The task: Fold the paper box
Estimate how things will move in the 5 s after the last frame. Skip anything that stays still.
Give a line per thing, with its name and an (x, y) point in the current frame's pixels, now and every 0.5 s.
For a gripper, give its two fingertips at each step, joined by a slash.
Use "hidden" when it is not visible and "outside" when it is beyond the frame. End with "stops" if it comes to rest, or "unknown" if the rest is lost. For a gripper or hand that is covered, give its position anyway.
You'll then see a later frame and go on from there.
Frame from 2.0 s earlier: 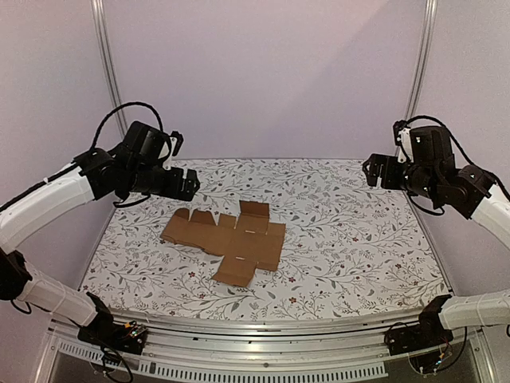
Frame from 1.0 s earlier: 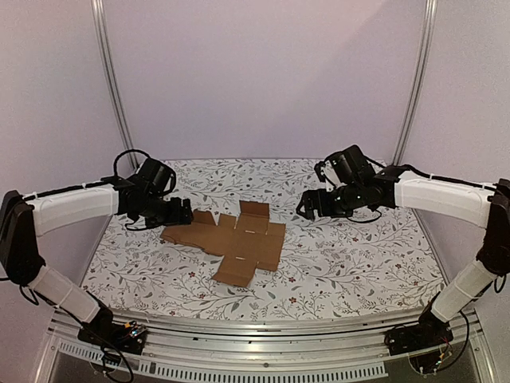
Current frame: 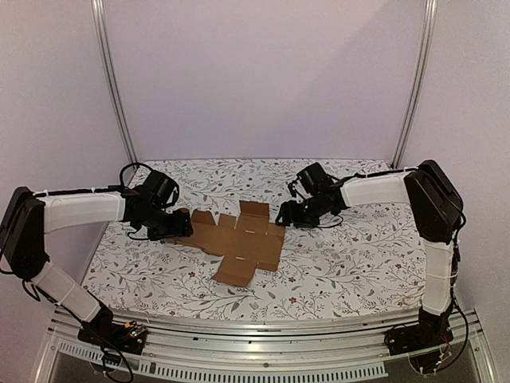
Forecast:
brown cardboard box blank: (231, 241) (231, 241) (229, 238) (235, 249) (241, 260) (241, 264) (241, 264) (241, 264) (241, 264) (247, 268) (253, 268)
robot's left gripper: (169, 235)/(192, 232) (168, 231)/(191, 227) (168, 229)/(191, 225) (168, 219)/(191, 216) (189, 209)/(212, 210) (202, 210)/(226, 215) (228, 208)/(246, 225) (260, 213)/(265, 238) (269, 217)/(271, 234) (267, 233)/(267, 233) (259, 226)/(259, 226)
robot's right gripper: (277, 222)/(294, 224) (277, 228)/(286, 229) (278, 231)/(278, 231) (287, 237)/(287, 237) (300, 241)/(300, 239) (303, 241)/(304, 235) (319, 224)/(329, 215) (335, 214)/(361, 209) (340, 215)/(367, 212) (339, 218)/(365, 216) (331, 212)/(357, 211)

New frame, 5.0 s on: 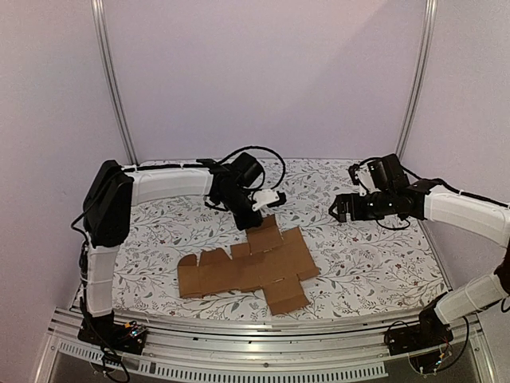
brown cardboard box blank: (253, 268) (259, 266) (270, 261) (275, 255) (275, 256) (275, 258) (274, 260) (273, 262) (273, 259) (275, 248) (273, 252)
robot's left gripper: (258, 225)/(258, 225) (244, 225)/(244, 225) (236, 220)/(236, 220) (236, 218)/(236, 218) (237, 218)/(237, 218) (239, 220)/(239, 220) (240, 221)/(240, 221) (240, 222)/(240, 222) (236, 218)/(241, 223) (216, 197)/(226, 202) (202, 198)/(209, 200)
robot's right gripper: (330, 211)/(356, 210) (308, 203)/(329, 202) (300, 212)/(315, 213) (301, 217)/(307, 218) (301, 220)/(305, 221) (305, 220)/(308, 220) (306, 222)/(308, 222) (307, 221)/(308, 221) (307, 221)/(307, 221) (306, 206)/(306, 206) (294, 207)/(295, 207)

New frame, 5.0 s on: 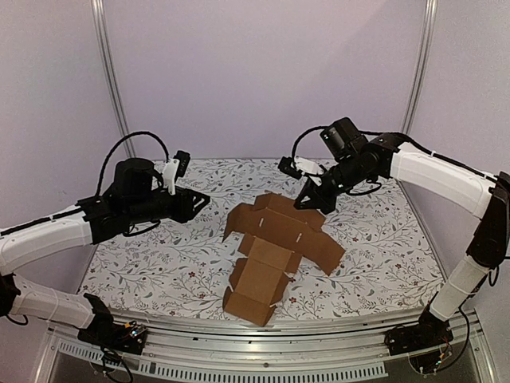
brown cardboard box blank: (274, 252) (265, 245) (263, 247) (261, 247) (259, 248) (256, 247) (258, 247) (259, 249) (259, 252) (259, 254) (260, 258)
robot's left gripper: (202, 198)/(209, 200) (219, 191)/(219, 191) (236, 192)/(236, 192) (243, 204)/(243, 204) (254, 211)/(254, 211) (258, 204)/(258, 204) (253, 204)/(253, 204) (234, 221)/(234, 221) (230, 231)/(230, 231) (232, 237)/(232, 237) (234, 246)/(234, 246)
robot's right gripper: (296, 207)/(296, 206) (281, 200)/(281, 200) (277, 203)/(277, 203) (276, 206)/(276, 206) (273, 208)/(273, 208) (275, 214)/(275, 214) (277, 213)/(277, 213) (286, 208)/(286, 208) (293, 217)/(293, 217) stops

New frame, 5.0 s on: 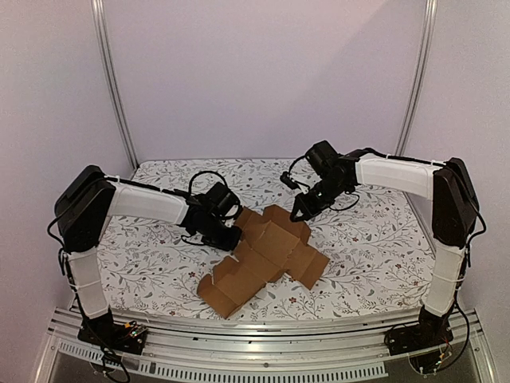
robot's left gripper: (236, 247)/(236, 247) (248, 247)/(248, 247) (250, 254)/(250, 254) (242, 239)/(242, 239) (232, 243)/(232, 243) (236, 251)/(236, 251) (245, 255)/(245, 255) (249, 258)/(249, 258) (257, 264)/(257, 264) (257, 258)/(257, 258) (248, 221)/(248, 221)

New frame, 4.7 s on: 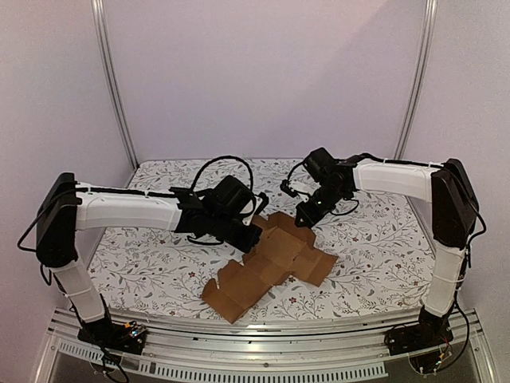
brown cardboard box blank: (266, 263) (271, 261) (275, 262) (276, 263) (276, 263) (277, 264) (276, 265) (277, 265) (276, 264) (275, 266) (274, 270)
robot's left gripper: (257, 241)/(257, 241) (232, 214)/(232, 214) (213, 212)/(217, 213) (229, 222)/(231, 222) (237, 231)/(239, 231) (242, 235)/(243, 235) (242, 239)/(244, 239) (244, 243)/(245, 243) (247, 246)/(248, 247) (247, 250)/(252, 251) (241, 241)/(249, 245)
robot's right gripper: (297, 225)/(297, 225) (291, 213)/(291, 213) (287, 217)/(287, 217) (286, 218)/(286, 218) (285, 215)/(285, 215) (288, 219)/(288, 219) (287, 225)/(287, 225) (284, 224)/(284, 223) (283, 222)/(283, 222) (283, 228)/(283, 228) (282, 231)/(282, 230)

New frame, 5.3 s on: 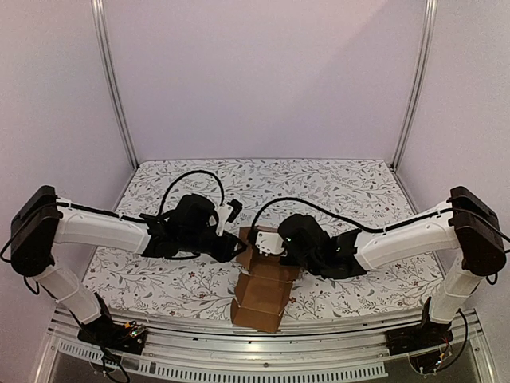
brown cardboard box blank: (273, 274) (273, 278) (273, 276) (272, 268) (271, 267) (272, 267) (273, 268) (273, 269) (273, 267) stops
robot's left gripper: (238, 244)/(246, 248) (234, 244)/(243, 250) (228, 243)/(236, 249) (218, 234)/(226, 238) (223, 243)/(230, 246) (229, 239)/(236, 242) (235, 244)/(241, 248) (244, 252)/(250, 257) (247, 251)/(255, 256) (251, 254)/(253, 255) (248, 247)/(255, 251)
robot's right gripper: (280, 233)/(280, 233) (283, 237)/(283, 236) (284, 235)/(284, 234) (277, 226)/(277, 226) (275, 229)/(275, 229) (275, 229)/(275, 229) (274, 233)/(274, 233) (273, 234)/(273, 234) (272, 236)/(272, 236) stops

